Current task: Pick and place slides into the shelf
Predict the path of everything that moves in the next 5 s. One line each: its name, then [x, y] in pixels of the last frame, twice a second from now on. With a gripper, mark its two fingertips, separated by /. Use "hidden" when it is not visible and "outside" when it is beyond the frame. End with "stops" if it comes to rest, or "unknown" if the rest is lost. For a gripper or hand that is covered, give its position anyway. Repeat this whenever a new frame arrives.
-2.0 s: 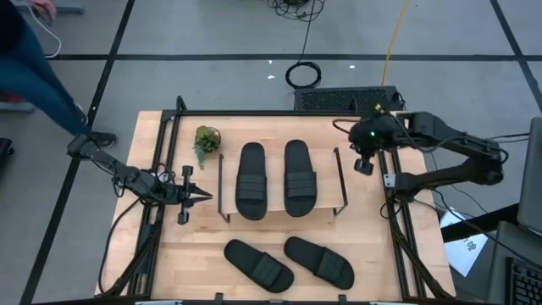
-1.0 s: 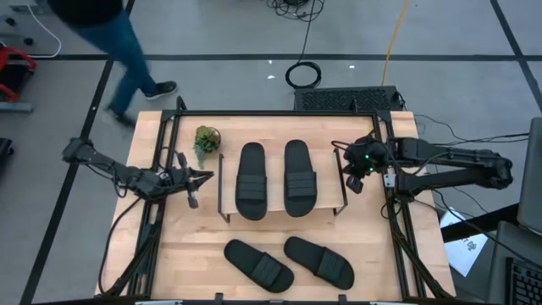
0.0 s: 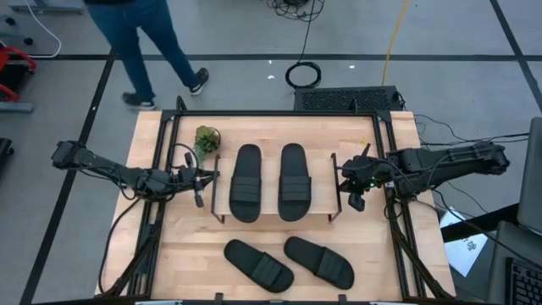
robot's left gripper: [220, 172]/[220, 174] [218, 168]/[219, 170] [216, 164]/[217, 166] [210, 159]/[211, 161] [207, 163]/[208, 164] [207, 203]/[207, 203] [203, 231]/[203, 231] [203, 227]/[203, 227] [209, 223]/[209, 224] [213, 215]/[213, 216] [213, 212]/[213, 213]
robot's right gripper: [338, 189]/[338, 189] [342, 183]/[342, 183] [346, 179]/[346, 179] [355, 180]/[355, 180] [370, 178]/[370, 178] [363, 207]/[363, 207] [376, 234]/[376, 234] [372, 264]/[372, 264] [366, 263]/[366, 263] [353, 255]/[353, 255] [346, 273]/[346, 273]

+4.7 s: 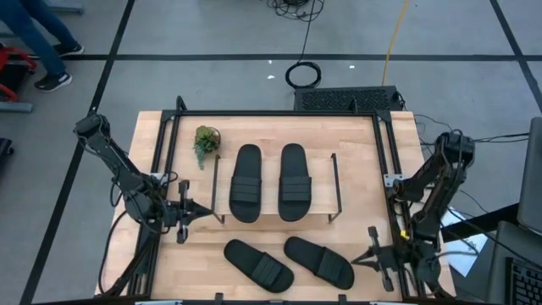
black slide sandal: [319, 263] [319, 263] [319, 263] [319, 263] [319, 263] [319, 263] [319, 263] [318, 262] [316, 259] [310, 254] [304, 248]
robot's right gripper: [351, 265]/[351, 265] [343, 272]/[343, 272] [344, 276]/[344, 276] [344, 277]/[344, 276] [345, 280]/[345, 278] [342, 278]/[343, 276] [339, 280]/[342, 274] [328, 264]/[333, 261] [327, 259]/[328, 259] [321, 255]/[321, 255] [314, 253]/[314, 253]

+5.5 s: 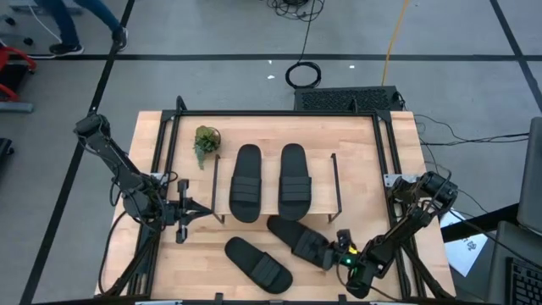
thin gray cable: hidden hidden [91, 17] [106, 27] [117, 36] [118, 36] [119, 36] [121, 35] [123, 34] stops
robot's left gripper: [212, 212]/[212, 213] [212, 212]/[212, 212] [212, 212]/[212, 213] [213, 230]/[213, 231] [251, 238]/[251, 238] [263, 246]/[263, 246] [261, 248]/[261, 248] [251, 252]/[251, 252] [244, 260]/[244, 261] [236, 264]/[236, 264] [235, 263]/[235, 263]
robot's right gripper: [310, 245]/[311, 245] [310, 254]/[315, 250] [320, 268]/[322, 258] [323, 269]/[323, 268] [332, 253]/[332, 253] [335, 245]/[335, 245] [328, 255]/[328, 255] [328, 261]/[328, 261] [325, 270]/[325, 270] [324, 271]/[324, 271] [318, 263]/[315, 253]

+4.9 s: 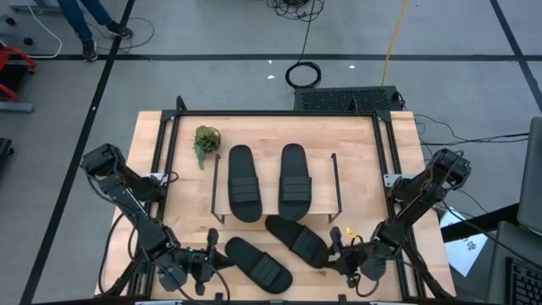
black slide sandal: [297, 241] [296, 240] [294, 239] [292, 237] [294, 239] [303, 243] [302, 239] [305, 233] [306, 223] [304, 213] [303, 214]
thin gray cable: [125, 34] [126, 34] [129, 34] [132, 34] [132, 34] [132, 34] [132, 34] [132, 34] [132, 35] [132, 36] [136, 32]
robot's right gripper: [319, 265]/[316, 258] [315, 259]/[311, 247] [305, 252]/[303, 242] [299, 246]/[297, 236] [302, 242]/[302, 241] [312, 240]/[312, 240] [310, 240]/[310, 240] [308, 234]/[308, 234] [304, 224]/[304, 224] [304, 216]/[305, 216] [301, 227]/[305, 221]

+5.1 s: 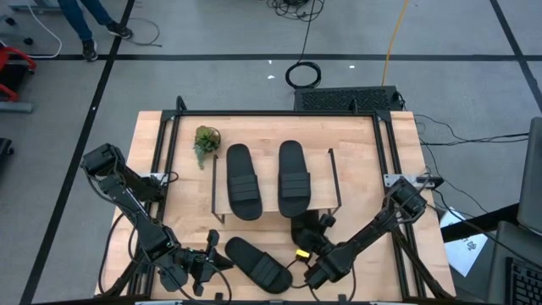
thin gray cable: [137, 30] [139, 28] [138, 29] [136, 32] [134, 34] [137, 38] [137, 38] [136, 36] [120, 38] [119, 34] [119, 32]
robot's left gripper: [234, 264]/[233, 266] [234, 264]/[233, 266] [233, 263]/[233, 265] [233, 263]/[233, 265] [231, 262]/[230, 264] [224, 228]/[224, 228] [206, 189]/[206, 189] [206, 187]/[206, 187] [204, 187]/[204, 187] [209, 193]/[209, 193] [211, 198]/[211, 198]
robot's right gripper: [300, 229]/[306, 220] [302, 239]/[306, 230] [299, 253]/[299, 252] [299, 242]/[299, 242] [300, 249]/[300, 249] [324, 215]/[324, 215] [344, 181]/[344, 181] [350, 176]/[350, 176] [345, 185]/[345, 185] [343, 187]/[343, 187] [342, 190]/[342, 190]

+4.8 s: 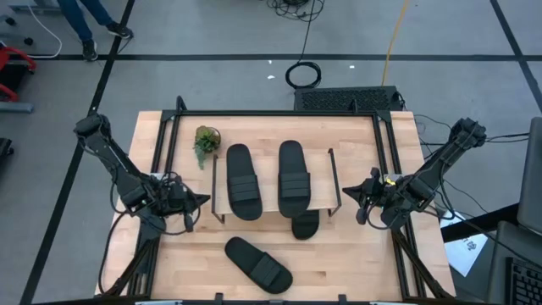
black slide sandal: [293, 180] [292, 181] [291, 181] [292, 183] [292, 183] [294, 184] [296, 187] [296, 188] [296, 186] [302, 186] [300, 188]
wooden shelf with metal frame: [274, 183] [273, 184] [273, 185] [273, 186] [274, 186] [275, 187] [278, 189] [279, 191] stops
thin gray cable: [117, 33] [123, 32] [128, 27] [148, 23] [141, 30] hidden hidden hidden hidden hidden hidden
robot's left gripper: [211, 197]/[211, 197] [213, 206]/[213, 206] [218, 207]/[218, 207] [219, 210]/[219, 210] [219, 209]/[219, 209] [220, 207]/[220, 208] [222, 208]/[222, 208] [221, 208]/[221, 208] [221, 202]/[221, 202] [225, 206]/[225, 206] [223, 218]/[223, 218]
robot's right gripper: [342, 189]/[342, 189] [339, 195]/[339, 195] [337, 197]/[337, 197] [339, 196]/[339, 196] [341, 195]/[341, 195] [335, 202]/[335, 202] [336, 210]/[336, 210] [337, 210]/[337, 210] [338, 202]/[338, 202] [338, 202]/[338, 202] [339, 197]/[339, 197]

